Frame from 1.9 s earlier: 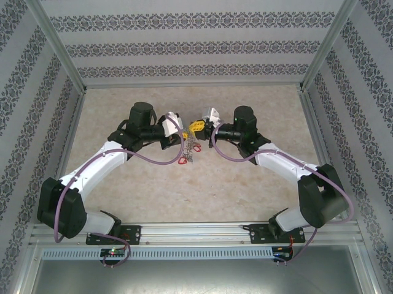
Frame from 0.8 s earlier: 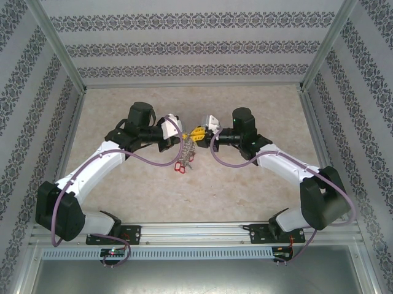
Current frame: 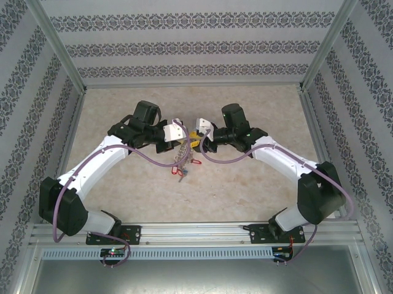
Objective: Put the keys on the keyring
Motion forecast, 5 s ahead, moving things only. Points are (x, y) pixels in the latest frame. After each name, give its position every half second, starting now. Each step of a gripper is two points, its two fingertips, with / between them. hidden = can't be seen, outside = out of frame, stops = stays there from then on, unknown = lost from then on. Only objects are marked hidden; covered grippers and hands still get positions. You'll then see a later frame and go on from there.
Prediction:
robot's left gripper: (183, 140)/(183, 140) (184, 141)/(184, 141) (183, 138)/(183, 143) (183, 137)/(184, 142) (177, 130)/(179, 138) (180, 131)/(181, 139) (181, 131)/(182, 137) (184, 134)/(184, 136) (184, 134)/(184, 134) (185, 133)/(185, 133) (183, 131)/(183, 131)
robot's right gripper: (189, 145)/(190, 138) (186, 143)/(186, 139) (186, 140)/(186, 140) (188, 134)/(188, 134) (187, 135)/(187, 134) (187, 136)/(187, 135) (187, 137)/(187, 136) (187, 137)/(187, 137) (189, 131)/(189, 130) stops

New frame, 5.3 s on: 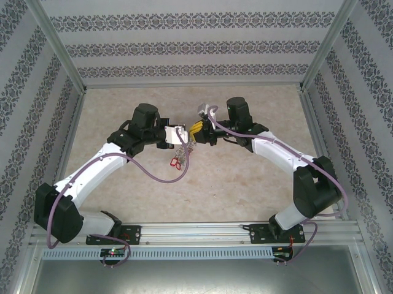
large metal keyring with tagged keys: (185, 149) (188, 148) (192, 147) (195, 143) (196, 135) (197, 127) (193, 112) (192, 112) (178, 107) (178, 108) (181, 121)
key with green tag: (190, 134) (187, 135) (186, 138) (186, 136) (186, 127) (186, 117) (185, 98) (184, 99) hidden hidden hidden
robot's left gripper: (183, 131)/(183, 131) (183, 131)/(183, 131) (186, 131)/(186, 131) (189, 133)/(189, 133) (185, 133)/(185, 133) (185, 112)/(185, 112) (184, 87)/(184, 87) (184, 87)/(184, 87) (171, 94)/(171, 94) (174, 91)/(174, 91) (170, 111)/(170, 111)
robot's right gripper: (189, 135)/(189, 132) (200, 121)/(204, 116) (196, 114)/(203, 117) (193, 127)/(200, 133) (207, 126)/(214, 127) (218, 129)/(226, 128) (227, 131)/(235, 130) stops

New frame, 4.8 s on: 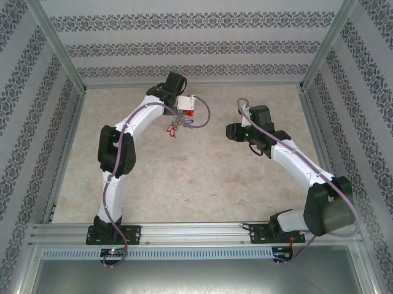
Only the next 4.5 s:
large metal keyring with tagged keys: (180, 118) (184, 126) (173, 137) (170, 139) stops
robot's left gripper: (173, 104)/(173, 104) (161, 132)/(161, 132) (155, 147)/(155, 147) (159, 156)/(163, 159) (134, 122)/(145, 126) (110, 130)/(135, 136) (121, 142)/(142, 146) (115, 140)/(136, 139) stops
robot's right gripper: (228, 130)/(236, 130) (226, 130)/(235, 130) (225, 129)/(234, 129) (224, 129)/(233, 129) (228, 127)/(241, 125) (259, 123)/(286, 122) (254, 143)/(276, 142) (256, 136)/(277, 137) (255, 134)/(276, 135) (255, 134)/(276, 135)

